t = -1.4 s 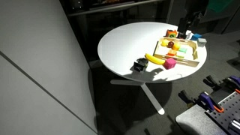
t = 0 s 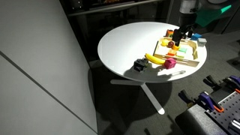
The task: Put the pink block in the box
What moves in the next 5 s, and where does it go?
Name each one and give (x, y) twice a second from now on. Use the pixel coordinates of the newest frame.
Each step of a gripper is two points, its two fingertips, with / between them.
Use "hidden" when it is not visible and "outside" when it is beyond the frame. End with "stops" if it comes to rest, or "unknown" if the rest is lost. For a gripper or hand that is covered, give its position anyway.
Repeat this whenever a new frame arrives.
pink block: (170, 63) (170, 63) (170, 63) (170, 63) (170, 63) (171, 63) (170, 62) (171, 56) (173, 48) (175, 47) (177, 47)
black robot gripper: (177, 46)/(189, 39) (173, 51)/(185, 45) (170, 57)/(183, 51) (169, 61)/(182, 56) (167, 63)/(179, 58) (165, 65)/(176, 60) (166, 63)/(174, 59) (167, 56)/(176, 52) (169, 48)/(178, 45) (170, 45)/(180, 42) (171, 44)/(183, 40)

